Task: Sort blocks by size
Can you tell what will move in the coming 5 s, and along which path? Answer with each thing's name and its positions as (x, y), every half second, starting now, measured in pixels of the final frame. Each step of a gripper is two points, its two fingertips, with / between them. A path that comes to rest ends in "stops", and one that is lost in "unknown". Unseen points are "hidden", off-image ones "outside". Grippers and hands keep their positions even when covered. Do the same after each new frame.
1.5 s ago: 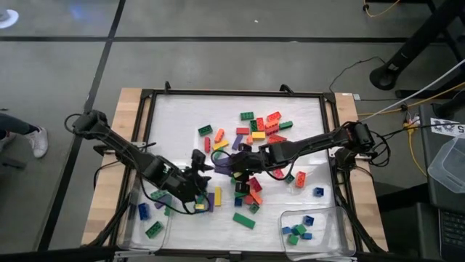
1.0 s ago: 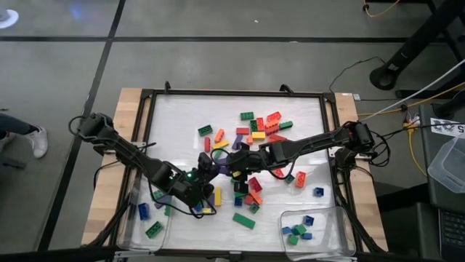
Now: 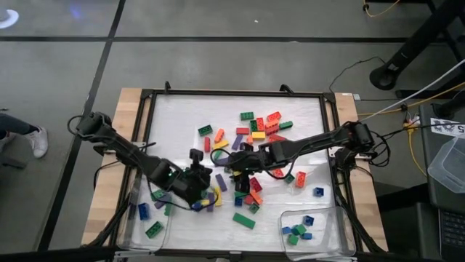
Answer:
robot's left gripper: (213, 169)/(213, 169) (220, 174)/(218, 180) (221, 177)/(217, 182) (224, 176)/(219, 180) (228, 174)/(223, 177) (228, 176)/(223, 179) (224, 183)/(219, 187) (226, 182)/(221, 185) (226, 181)/(220, 183) (226, 182)/(220, 185) (224, 185)/(221, 187)
robot's right gripper: (230, 177)/(232, 167) (242, 178)/(243, 168) (262, 166)/(264, 155) (263, 167)/(266, 156) (265, 169)/(267, 158) (265, 169)/(267, 158) (265, 169)/(267, 158) (265, 169)/(267, 158) (265, 169)/(267, 158) (265, 169)/(267, 158) (257, 179)/(258, 168)

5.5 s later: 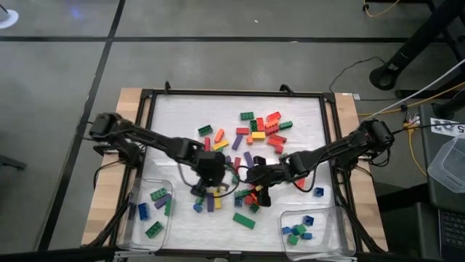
green studded brick: (242, 193) (242, 193) (242, 193) (242, 193) (241, 192) (225, 184) (214, 179) (210, 175) (208, 173) (195, 183) (174, 199)
robot's left gripper: (217, 182)/(215, 186) (175, 193)/(174, 197) (147, 197)/(148, 202) (145, 191)/(148, 201) (162, 196)/(162, 205) (190, 175)/(192, 184) (205, 169)/(207, 179) (207, 171)/(207, 181) (209, 168)/(209, 175) (205, 172)/(205, 176) (175, 196)/(174, 201)
robot's right gripper: (246, 192)/(246, 181) (242, 194)/(241, 184) (242, 194)/(241, 183) (243, 197)/(242, 186) (243, 194)/(242, 189) (227, 189)/(227, 183) (215, 180)/(215, 174) (214, 176)/(213, 170) (210, 178)/(210, 171) (211, 177)/(211, 166) (236, 166)/(240, 157)

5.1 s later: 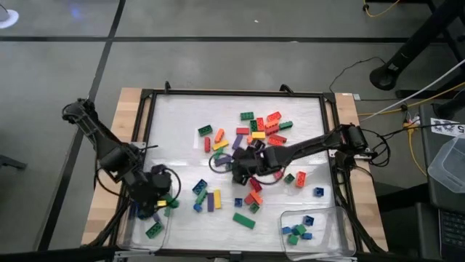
green studded brick: (171, 202) (159, 195) (159, 198) (160, 206) (157, 213) stops
robot's left gripper: (168, 199)/(167, 204) (153, 198)/(153, 203) (153, 192)/(153, 197) (153, 190)/(154, 199) (155, 195)/(156, 204) (159, 198)/(159, 207) (184, 184)/(186, 193) (193, 169)/(199, 174) (200, 165)/(205, 168) stops
robot's right gripper: (238, 163)/(243, 155) (241, 157)/(247, 150) (243, 160)/(250, 153) (243, 162)/(250, 155) (247, 163)/(254, 157) (249, 163)/(253, 159) (237, 162)/(240, 158) (212, 171)/(213, 166) (209, 170)/(210, 164) (206, 170)/(207, 164) (204, 169)/(206, 163)

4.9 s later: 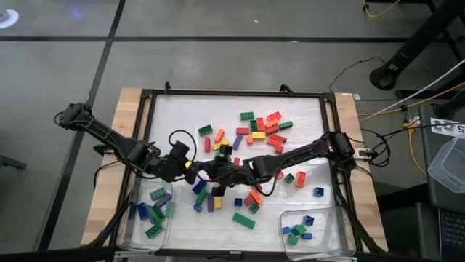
purple rectangular block: hidden hidden (168, 185) hidden hidden (161, 214) stops
robot's left gripper: (202, 166)/(203, 167) (193, 167)/(194, 168) (158, 189)/(158, 190) (151, 191)/(152, 195) (152, 191)/(155, 198) stops
robot's right gripper: (204, 169)/(206, 164) (207, 174)/(209, 161) (255, 146)/(256, 136) (278, 150)/(280, 143) (273, 148)/(275, 141) (276, 152)/(279, 145) (275, 155)/(278, 148) (273, 155)/(277, 149) (265, 154)/(269, 148) (266, 158)/(270, 152) (268, 159)/(273, 153)

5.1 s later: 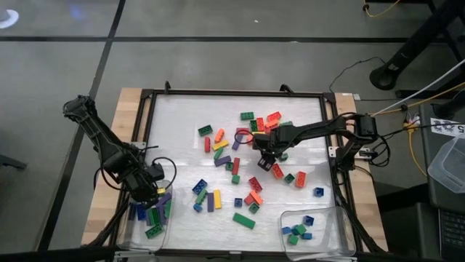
robot's left gripper: (155, 189)/(158, 196) (159, 193)/(161, 200) (184, 185)/(184, 193) (213, 177)/(213, 187) (228, 176)/(229, 185) (235, 171)/(235, 179) (236, 174)/(236, 182) (237, 174)/(237, 182) (236, 176)/(235, 183) stops
robot's right gripper: (268, 159)/(272, 153) (260, 159)/(263, 155) (262, 187)/(263, 180) (291, 227)/(292, 219) (296, 234)/(298, 222) (296, 234)/(297, 221) (295, 234)/(296, 221) (295, 234)/(296, 221) (294, 233)/(295, 220) (292, 232)/(294, 219) (277, 214)/(277, 201)

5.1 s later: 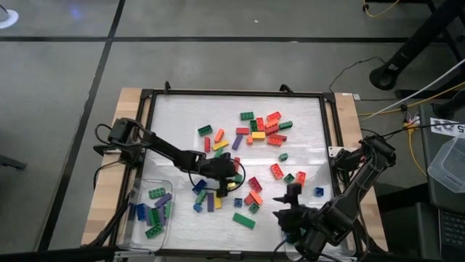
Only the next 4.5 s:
small green cube: (238, 178) (241, 190) (238, 202) (236, 206) (236, 206) hidden hidden hidden hidden hidden
robot's left gripper: (240, 178)/(240, 183) (243, 192)/(241, 197) (241, 202)/(237, 208) (241, 204)/(237, 210) (241, 202)/(235, 212) (231, 200)/(226, 211) (221, 196)/(219, 206) (200, 177)/(204, 186) (201, 183)/(207, 191) (195, 196)/(202, 203)
robot's right gripper: (273, 212)/(274, 199) (255, 202)/(254, 191) (243, 207)/(241, 196) (237, 213)/(234, 202) (239, 214)/(237, 207) (278, 224)/(277, 216) (294, 231)/(295, 221) (296, 232)/(297, 220) (293, 230)/(294, 218) (292, 230)/(294, 218)

